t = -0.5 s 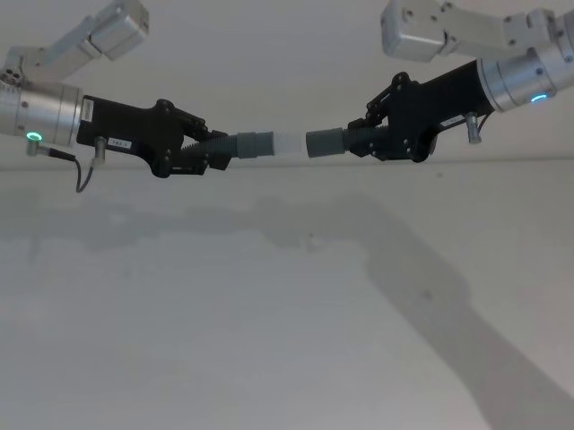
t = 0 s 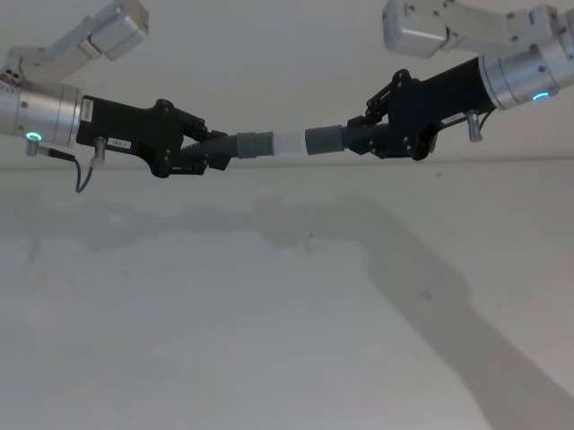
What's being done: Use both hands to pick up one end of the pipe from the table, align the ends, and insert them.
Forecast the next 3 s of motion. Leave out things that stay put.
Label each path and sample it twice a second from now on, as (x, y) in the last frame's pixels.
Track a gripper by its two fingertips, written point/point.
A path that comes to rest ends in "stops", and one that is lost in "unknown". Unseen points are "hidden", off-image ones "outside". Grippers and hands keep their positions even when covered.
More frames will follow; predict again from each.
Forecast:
gray pipe with gray cuff: (349, 138) (346, 137) (343, 136) (340, 135) stops
right gripper: (348, 124)/(351, 148) (346, 122)/(348, 148) (343, 121)/(346, 148) (340, 120)/(343, 147) stops

